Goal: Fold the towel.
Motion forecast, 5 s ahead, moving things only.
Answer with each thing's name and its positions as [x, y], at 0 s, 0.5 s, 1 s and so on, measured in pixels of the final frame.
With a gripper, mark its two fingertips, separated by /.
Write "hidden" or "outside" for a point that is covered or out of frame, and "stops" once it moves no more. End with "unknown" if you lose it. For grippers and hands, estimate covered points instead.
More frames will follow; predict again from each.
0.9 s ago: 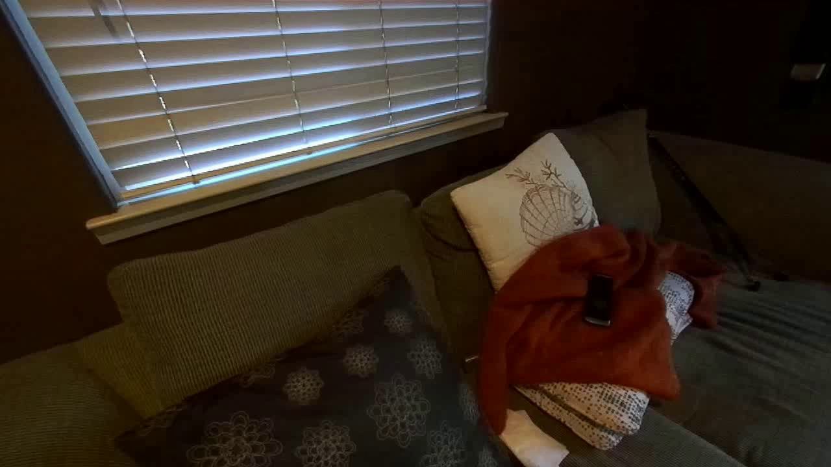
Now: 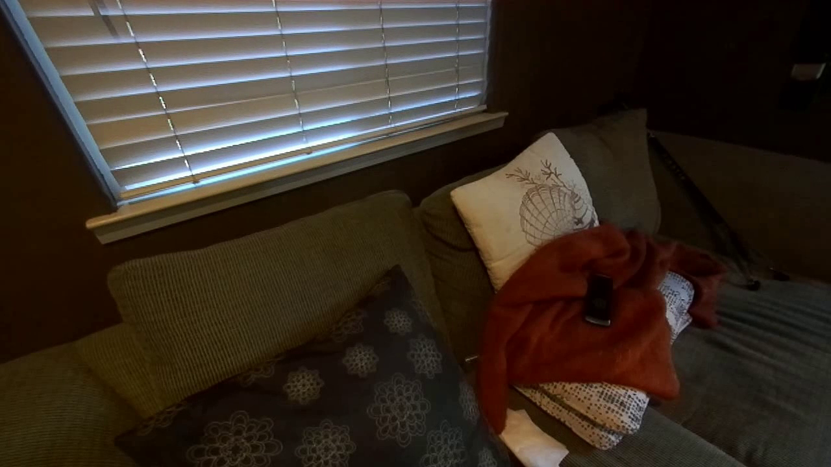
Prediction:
gripper: [813, 90]/[792, 104] [815, 101]/[785, 114] [751, 119]/[714, 135] [721, 141]/[684, 158] [722, 141]/[684, 157] [697, 164]/[659, 178] [660, 196]/[624, 208] [634, 218]/[598, 227] [618, 223]/[581, 228] [607, 231]/[569, 232] [600, 235]/[560, 234]

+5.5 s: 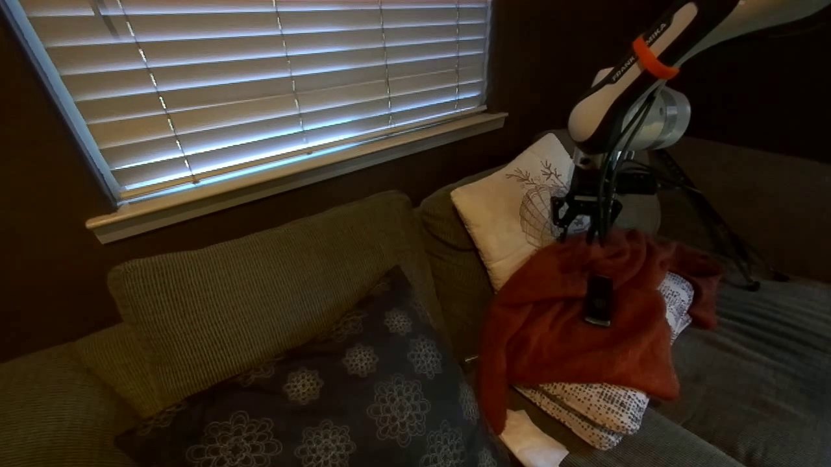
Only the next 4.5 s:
rust-red towel: [591, 315] [591, 316] [593, 319] [596, 324] [600, 328] stops
gripper: [589, 243]/[564, 242] [576, 247]/[572, 247] [573, 249]/[572, 249] [589, 249]/[588, 249] [653, 264]/[653, 264] [686, 271]/[686, 272] [695, 270]/[685, 276] [700, 259]/[676, 275] [683, 210]/[659, 229] [676, 171]/[650, 188]

